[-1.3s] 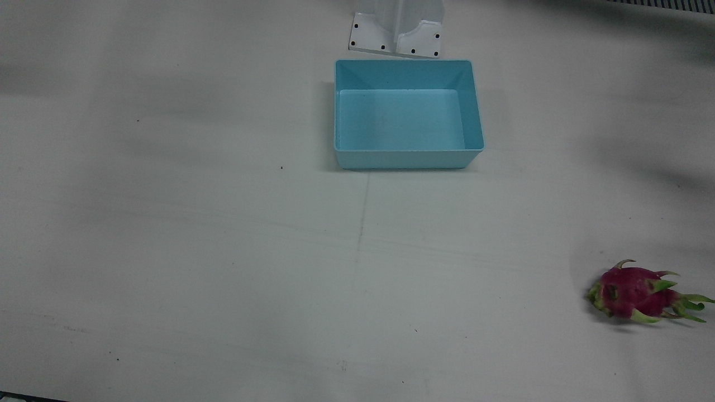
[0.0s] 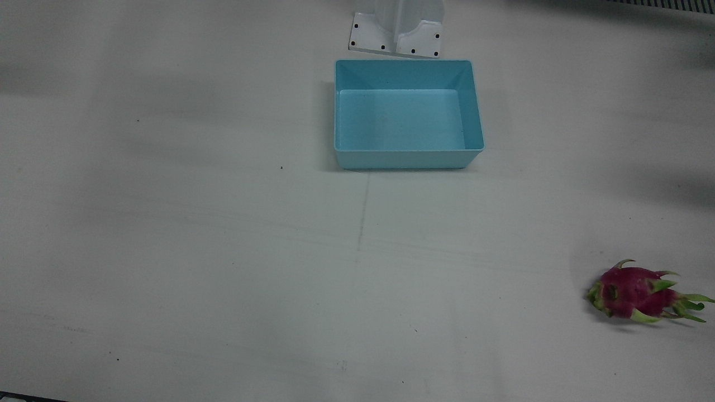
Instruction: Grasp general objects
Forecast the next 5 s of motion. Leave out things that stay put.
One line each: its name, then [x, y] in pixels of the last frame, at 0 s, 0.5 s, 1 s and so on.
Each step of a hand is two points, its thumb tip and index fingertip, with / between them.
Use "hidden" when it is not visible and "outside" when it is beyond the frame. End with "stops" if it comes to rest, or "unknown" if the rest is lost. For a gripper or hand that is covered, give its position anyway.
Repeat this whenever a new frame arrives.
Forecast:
white five-fingered robot hand: outside outside outside outside outside [642, 210]/[649, 336] [625, 209]/[644, 328] [599, 208]/[637, 316] [582, 208]/[634, 309] [578, 209]/[639, 310] [574, 211]/[644, 310]

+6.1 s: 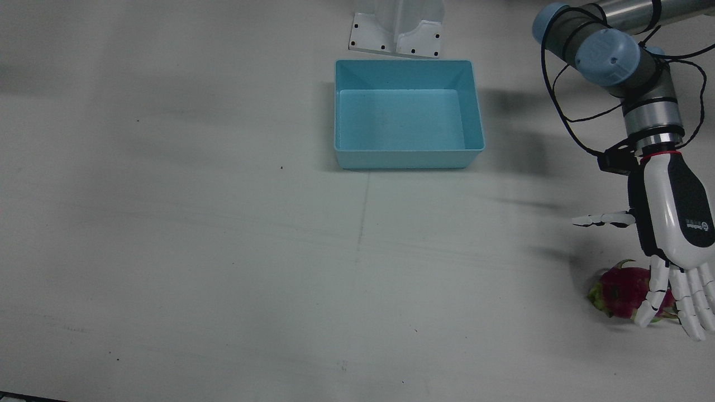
white five-fingered robot hand: [573, 221]/[640, 324] [547, 201]/[609, 309] [521, 181]/[577, 295] [517, 187]/[552, 270] [522, 198]/[540, 257] [560, 226]/[575, 294] [592, 235]/[631, 328] [624, 243]/[689, 362] [625, 243]/[661, 354] [622, 244]/[630, 343] [615, 245]/[625, 335]

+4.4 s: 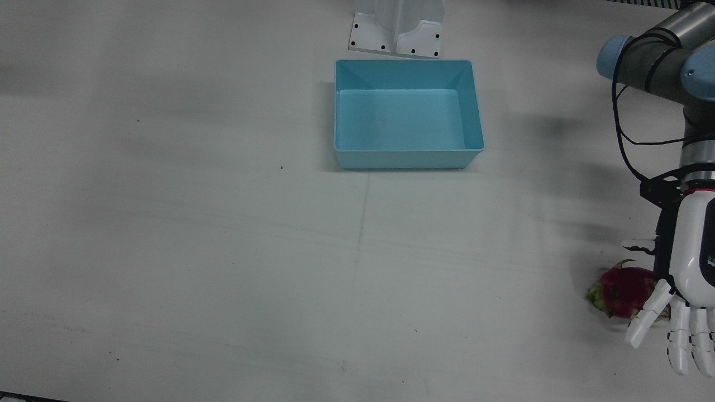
white five-fingered robot hand: [623, 243]/[631, 344] [616, 245]/[626, 336] [608, 246]/[620, 328] [600, 247]/[615, 321] [603, 252]/[624, 342] [604, 255]/[626, 346] [604, 255]/[619, 326] [606, 255]/[617, 312] [608, 254]/[620, 307] stops

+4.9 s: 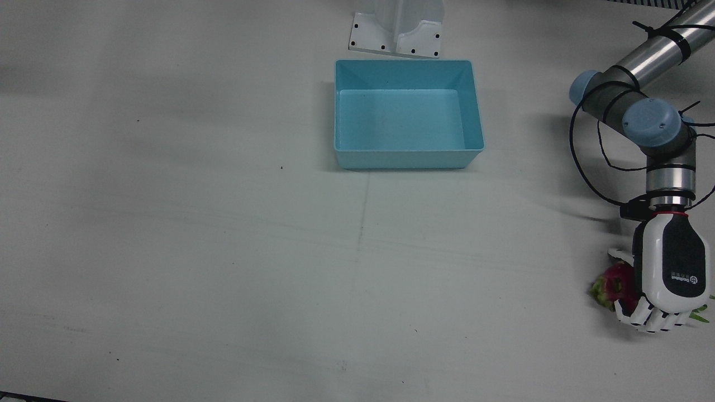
dragon fruit: [639, 289] [645, 287] [645, 269] [643, 245] [641, 222] [556, 141] [477, 68] [443, 47] [410, 27] [392, 59] [377, 97]
white five-fingered robot hand: [610, 251]/[617, 301] [606, 244]/[629, 300] [610, 215]/[637, 279] [617, 179]/[643, 252] [623, 142]/[650, 225] [565, 72]/[559, 135] [509, 12]/[473, 56] [477, 6]/[435, 38] [444, 1]/[396, 20] [436, 0]/[390, 19] [431, 0]/[387, 20]

